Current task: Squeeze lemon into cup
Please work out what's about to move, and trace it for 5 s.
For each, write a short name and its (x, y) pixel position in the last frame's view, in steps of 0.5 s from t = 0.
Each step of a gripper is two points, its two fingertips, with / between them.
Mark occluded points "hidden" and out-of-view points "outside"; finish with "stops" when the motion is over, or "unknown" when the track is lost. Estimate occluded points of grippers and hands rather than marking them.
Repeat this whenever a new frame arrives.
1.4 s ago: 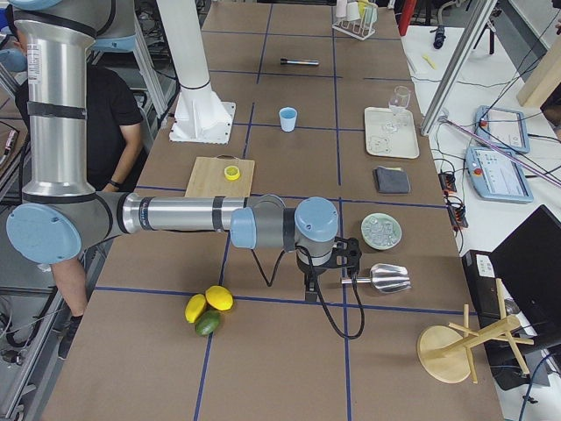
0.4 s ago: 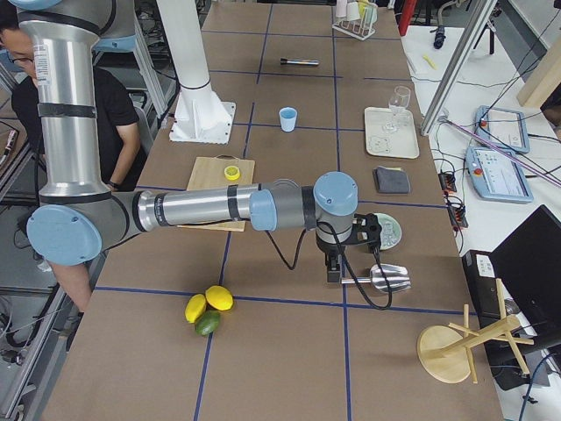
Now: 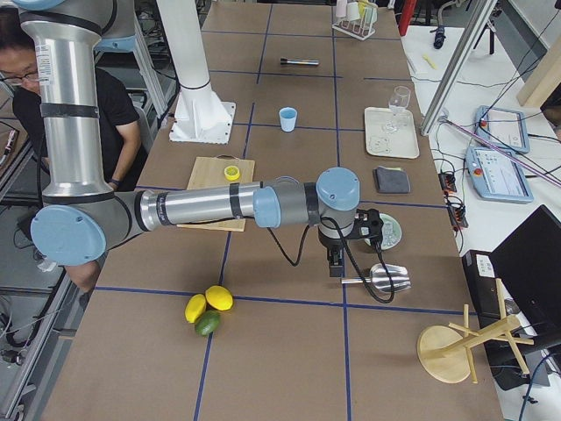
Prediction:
robot's left gripper: outside/(327, 4) (331, 9)/(329, 15) (332, 14)/(331, 20) (331, 20)/(330, 26) stops
robot's right gripper: (332, 240)/(334, 271) (328, 210)/(327, 236) (307, 178)/(305, 200) (287, 160)/(285, 181) (261, 152)/(258, 171) (245, 154)/(242, 172) (239, 159)/(236, 176) (234, 164)/(231, 180) stops

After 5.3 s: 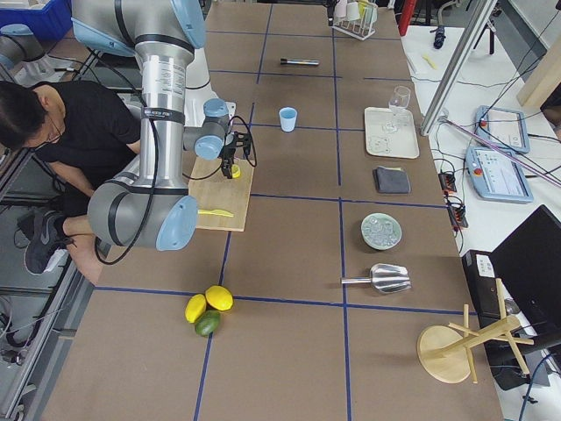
yellow lemon slice: (234, 171) (234, 167) (235, 163) (235, 159) (255, 132) (268, 121) (281, 112) (293, 105) (289, 108) hidden hidden
robot's right gripper: (232, 167)/(230, 178) (231, 166)/(229, 176) (230, 166)/(229, 174) (232, 157)/(230, 166) (250, 131)/(248, 140) (283, 105)/(281, 114) (297, 97)/(294, 105) (290, 103)/(287, 110) (287, 105)/(284, 112) (288, 98)/(283, 111) (300, 105)/(295, 119)

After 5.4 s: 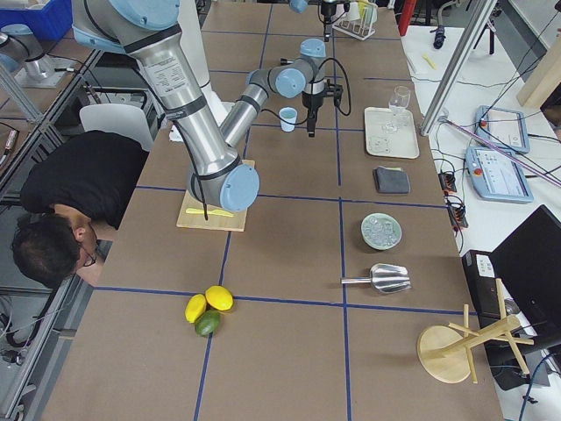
metal muddler with black tip: (299, 62) (299, 62) (299, 62) (299, 62) (299, 62) (305, 60) (316, 56) (327, 52) (332, 45) (338, 38) (336, 40)
robot's left gripper: (325, 36)/(325, 42) (316, 47)/(316, 55) (307, 53)/(306, 62) (305, 55)/(304, 64) (305, 59)/(304, 66) (305, 60)/(304, 63) (316, 54)/(315, 57) (333, 51)/(332, 54) (343, 41)/(341, 44) (347, 34)/(344, 36) (344, 34)/(341, 35)
robot's right gripper: (314, 123)/(312, 138) (326, 148)/(326, 165) (331, 168)/(333, 189) (331, 173)/(334, 194) (333, 173)/(335, 194) (333, 172)/(335, 194) (332, 174)/(334, 196) (333, 177)/(333, 200) (331, 197)/(332, 221) (319, 244)/(321, 274) (308, 270)/(309, 302)

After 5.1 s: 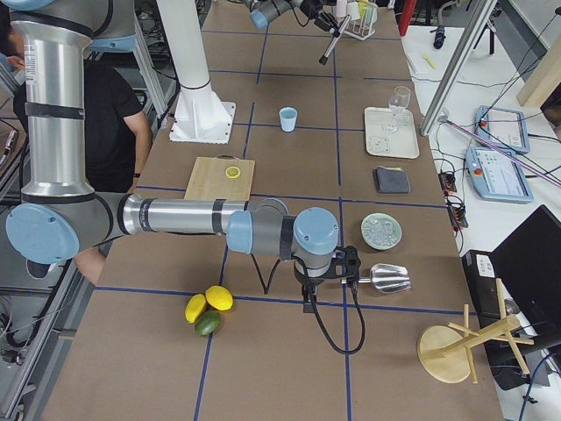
metal muddler with black tip: (335, 40) (320, 55) (305, 69) (297, 81) (296, 90) (295, 96) (295, 102) (293, 106) (292, 103) (292, 95) (297, 86)
robot's left gripper: (342, 35)/(339, 36) (328, 40)/(325, 41) (309, 62)/(305, 65) (303, 79)/(299, 82) (303, 85)/(299, 88) (302, 91)/(298, 94) (302, 98)/(298, 101) (301, 100)/(297, 103) (297, 102)/(293, 105) (297, 94)/(293, 97) (307, 78)/(303, 80)

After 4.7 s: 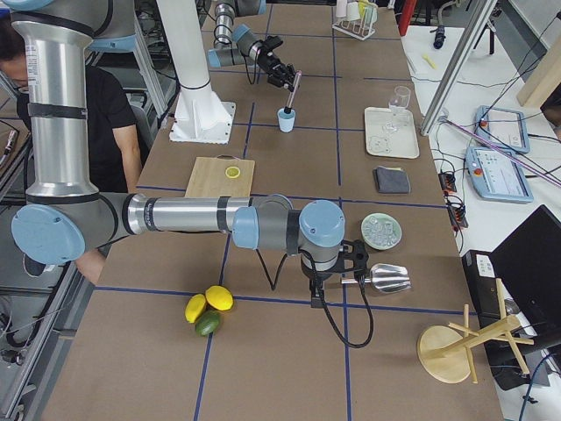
metal muddler with black tip: (292, 92) (300, 81) (308, 70) (312, 59) (310, 50) (306, 50) (302, 52) stops
robot's left gripper: (299, 87)/(295, 90) (316, 72)/(312, 74) (321, 65)/(317, 66) (317, 59)/(313, 60) (316, 48)/(316, 50) (311, 51)/(311, 55) (308, 52)/(308, 55) (305, 50)/(304, 53) (304, 50)/(303, 54) (306, 46)/(305, 55) (318, 38)/(318, 49)

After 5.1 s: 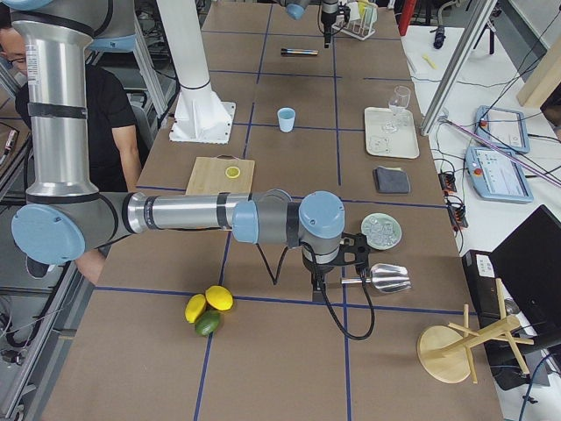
robot's left gripper: (324, 36)/(325, 47) (339, 16)/(342, 24) outside outside outside outside outside outside stops
robot's right gripper: (318, 261)/(318, 294) (317, 265)/(316, 298) (316, 263)/(315, 296) (314, 264)/(313, 297) (310, 269)/(307, 302) (310, 268)/(308, 300) (310, 267)/(308, 300) (310, 267)/(309, 300) (310, 268)/(308, 301) (312, 268)/(310, 301) (313, 271)/(313, 304)

